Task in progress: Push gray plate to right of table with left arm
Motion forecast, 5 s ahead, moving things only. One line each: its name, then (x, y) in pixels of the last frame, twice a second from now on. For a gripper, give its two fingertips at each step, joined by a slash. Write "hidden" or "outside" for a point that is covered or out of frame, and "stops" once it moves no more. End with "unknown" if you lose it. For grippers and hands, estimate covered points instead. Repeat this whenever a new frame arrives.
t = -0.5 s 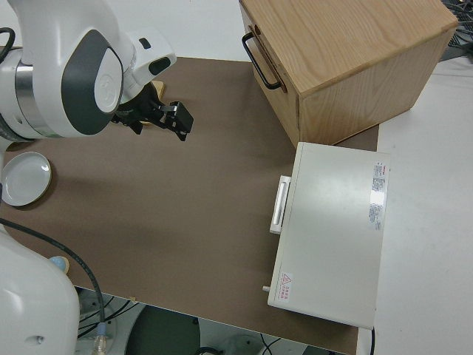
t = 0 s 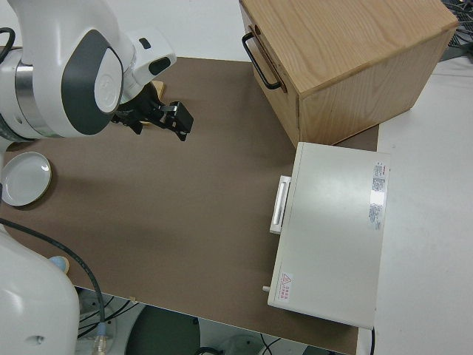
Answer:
gray plate: (25, 179) (25, 179) (25, 179) (25, 179) (25, 179) (25, 179) (25, 179) (25, 179) (24, 180) (43, 186) (72, 193)
left gripper: outside outside outside outside outside (8, 170)/(6, 173) (10, 179)/(7, 182) (9, 182)/(6, 185) (6, 181)/(4, 184) (24, 187)/(22, 190) (52, 196)/(50, 199)

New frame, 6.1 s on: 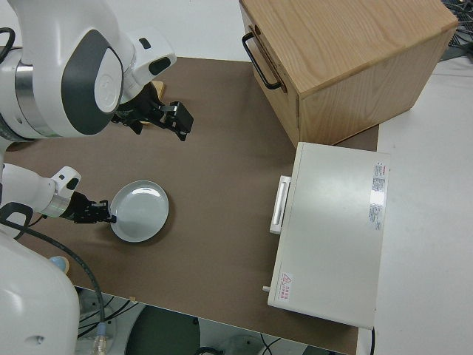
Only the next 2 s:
left gripper: (116, 218)/(115, 221) (117, 211)/(109, 217) (119, 204)/(103, 214) (120, 197)/(98, 210) outside

